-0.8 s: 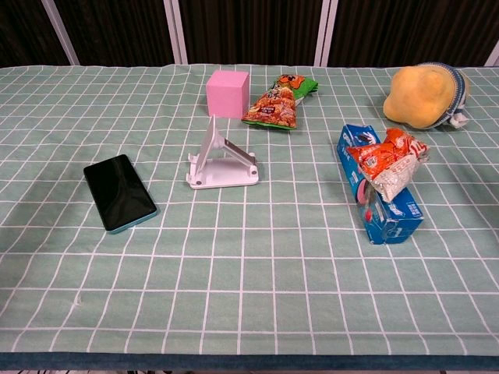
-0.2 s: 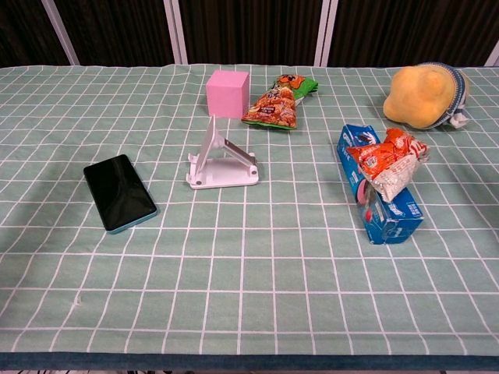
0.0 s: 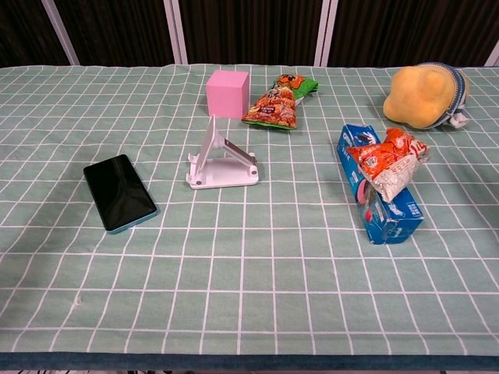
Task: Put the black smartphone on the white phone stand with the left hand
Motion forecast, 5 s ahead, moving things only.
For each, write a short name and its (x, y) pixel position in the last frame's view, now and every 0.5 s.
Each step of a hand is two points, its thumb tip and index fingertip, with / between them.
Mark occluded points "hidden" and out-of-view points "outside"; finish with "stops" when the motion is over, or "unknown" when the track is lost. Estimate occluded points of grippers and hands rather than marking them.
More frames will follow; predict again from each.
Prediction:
black smartphone: (120, 193) (120, 193) (120, 193) (120, 193) (120, 193) (119, 194) (119, 195) (120, 190) (124, 163) (142, 117) (173, 100)
five-fingered robot hand: outside (32, 173)/(96, 121) (75, 185)/(130, 143) (83, 197)/(137, 161) (91, 208)/(143, 176) (93, 210)/(143, 179) (95, 210)/(143, 180) (95, 205)/(143, 174) (101, 180)/(145, 144) (124, 142)/(154, 98) (165, 127)/(177, 88)

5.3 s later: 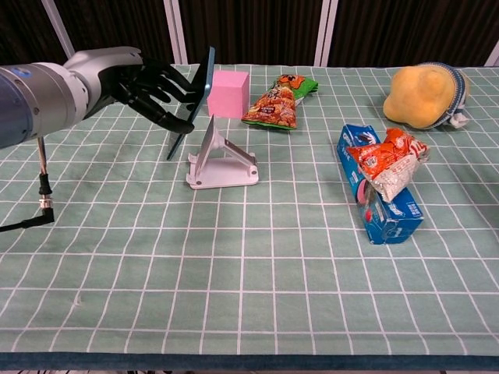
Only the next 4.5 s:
black smartphone: (193, 103) (204, 106) (203, 114) (203, 119) (204, 122) (203, 125) (203, 125) (202, 125) (204, 119) (203, 116)
white phone stand: (221, 160) (221, 160) (221, 160) (221, 160) (221, 160) (221, 160) (220, 160) (219, 159) (213, 159) (210, 160)
five-fingered robot hand: (191, 129)/(196, 98) (207, 124)/(203, 103) (206, 126)/(202, 102) (205, 131)/(201, 107) (206, 134)/(202, 110) (207, 138)/(203, 113) (205, 139)/(202, 115) (204, 138)/(200, 114) (197, 137)/(198, 111) (189, 137)/(191, 105)

